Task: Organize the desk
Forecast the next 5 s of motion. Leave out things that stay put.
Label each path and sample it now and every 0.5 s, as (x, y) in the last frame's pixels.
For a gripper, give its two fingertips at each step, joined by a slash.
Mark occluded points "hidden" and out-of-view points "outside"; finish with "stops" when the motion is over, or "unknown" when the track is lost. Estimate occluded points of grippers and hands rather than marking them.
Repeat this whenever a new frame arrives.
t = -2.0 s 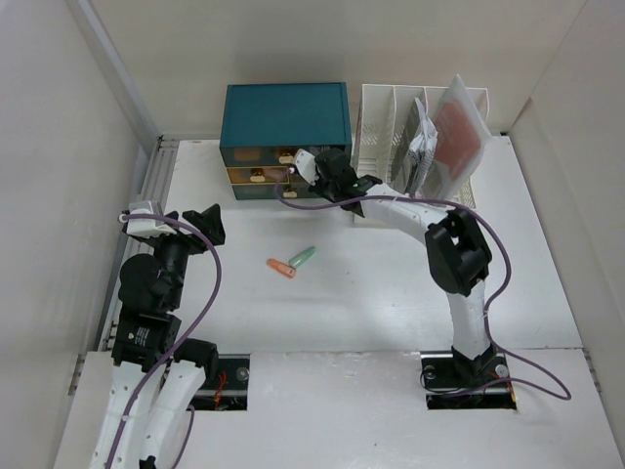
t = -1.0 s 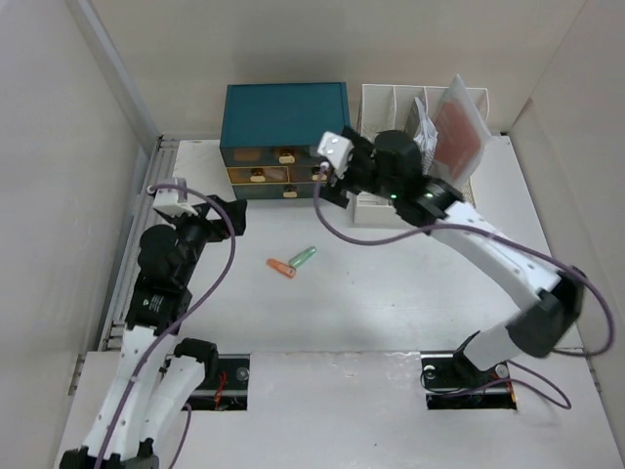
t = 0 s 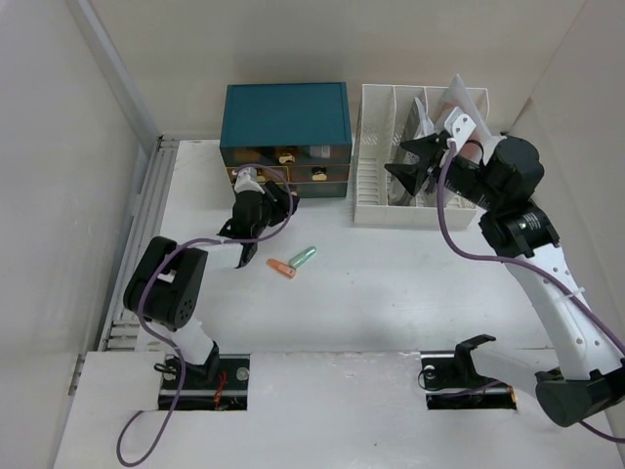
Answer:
robot's left gripper: (282, 204)/(296, 197) (279, 205)/(290, 193) (282, 206)/(290, 193) (282, 202)/(288, 187) (284, 201)/(289, 188) (285, 197)/(289, 189) (286, 195)/(288, 189) (286, 209)/(288, 203) (282, 219)/(291, 199) (283, 196)/(284, 196) (225, 194)/(241, 197)
robot's right gripper: (385, 163)/(399, 144) (383, 168)/(397, 149) (381, 170)/(394, 152) (380, 172)/(392, 153) (379, 175)/(391, 156) (379, 175)/(391, 156) (379, 175)/(391, 156) (377, 179)/(389, 160) (376, 182)/(386, 162) (351, 215)/(354, 192) (317, 261)/(310, 244)

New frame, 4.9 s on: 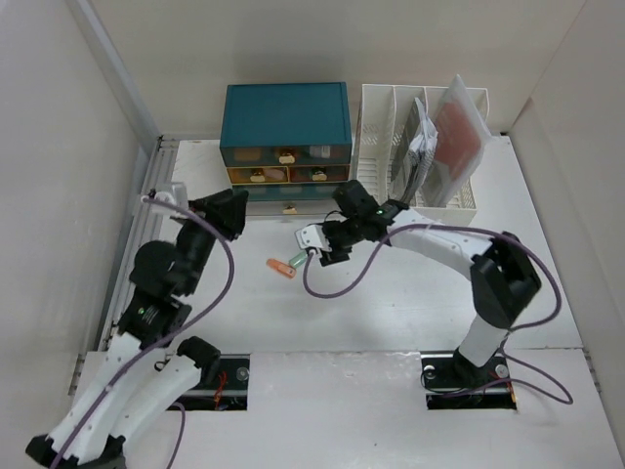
green highlighter: (303, 257) (303, 257) (303, 257) (303, 257) hidden hidden hidden hidden hidden (309, 206) (309, 206)
robot's left gripper: (234, 189)/(246, 190) (211, 218)/(252, 236) (204, 220)/(246, 242) stops
robot's right gripper: (320, 261)/(314, 244) (302, 260)/(296, 246) (305, 270)/(298, 258) (304, 268)/(300, 262) (295, 221)/(293, 212) (300, 179)/(302, 171) (297, 181)/(299, 171) (289, 200)/(292, 186) (274, 275)/(278, 260) (276, 266)/(284, 252) (278, 268)/(286, 255)

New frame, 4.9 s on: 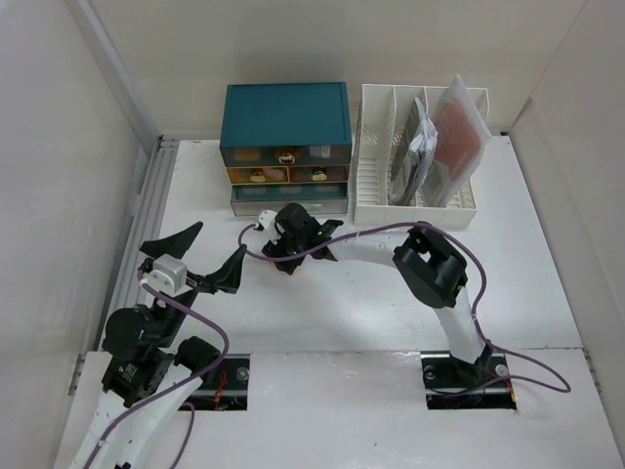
robot's right gripper: (278, 268)/(286, 255) (278, 268)/(280, 265) (281, 211)/(283, 208) (299, 182)/(300, 179) (306, 191)/(309, 180) (295, 200)/(295, 200) (301, 207)/(301, 207) (314, 182)/(314, 182) (313, 188)/(313, 188) (305, 192)/(305, 192) (310, 191)/(310, 191)

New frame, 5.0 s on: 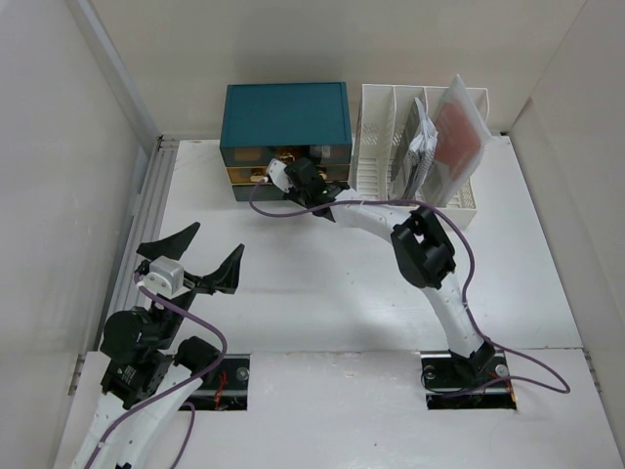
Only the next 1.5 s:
robot's right gripper: (310, 191)/(310, 191) (312, 186)/(312, 186) (308, 219)/(310, 213) (311, 192)/(328, 156)

